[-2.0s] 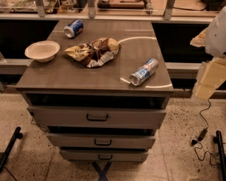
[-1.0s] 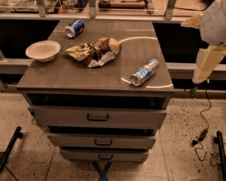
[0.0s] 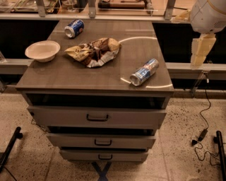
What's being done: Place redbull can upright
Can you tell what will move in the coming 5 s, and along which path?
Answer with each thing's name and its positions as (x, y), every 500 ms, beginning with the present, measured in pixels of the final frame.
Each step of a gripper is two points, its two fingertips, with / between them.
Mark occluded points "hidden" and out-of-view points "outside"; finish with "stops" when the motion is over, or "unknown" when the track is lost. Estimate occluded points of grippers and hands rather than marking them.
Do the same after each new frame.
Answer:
robot gripper with yellow fingers: (171, 21)/(193, 68) (157, 24)/(187, 65) (143, 27)/(181, 62) (138, 35)/(176, 65) (137, 42)/(174, 69) (133, 45)/(171, 70) (130, 49)/(169, 72) (127, 52)/(166, 72) (128, 56)/(162, 74) (131, 57)/(158, 73) (132, 56)/(159, 72)

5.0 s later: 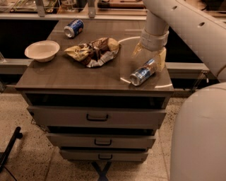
blue and silver Red Bull can: (144, 72) (142, 71) (142, 71) (142, 71) (141, 71) (140, 69) (141, 67) (155, 51) (160, 45) (162, 48) (159, 48)
robot gripper with yellow fingers: (132, 56)/(159, 72) (138, 60)/(154, 71) (139, 60)/(154, 71) (137, 60)/(156, 71) (137, 61)/(154, 71) (138, 61)/(151, 70) (139, 59)/(152, 68) (153, 42)/(166, 53) (157, 36)/(170, 48) (158, 37)/(171, 47) (154, 34)/(166, 42)

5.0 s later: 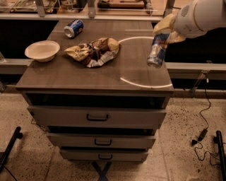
blue and silver Red Bull can: (159, 48) (157, 48) (158, 48) (157, 43) (155, 37) (156, 34) (160, 36) (161, 37) (159, 35) (157, 35) (156, 39)
robot gripper with yellow fingers: (154, 34)/(166, 42) (151, 34)/(164, 42) (153, 34)/(165, 42) (151, 28)/(161, 33) (150, 22)/(156, 24) (152, 18)/(155, 19) (159, 21)/(161, 20) (160, 22)/(163, 20) (158, 21)/(162, 18) (155, 22)/(160, 18) (152, 29)/(157, 22)

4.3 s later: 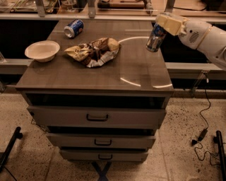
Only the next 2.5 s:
blue and silver Red Bull can: (158, 33) (156, 38) (155, 42) (152, 46) (148, 49) (145, 51)
robot gripper with yellow fingers: (156, 20)/(161, 16) (153, 27)/(158, 21) (150, 33)/(155, 25) (146, 38)/(152, 29) (142, 41)/(148, 32) (139, 44)/(146, 32)

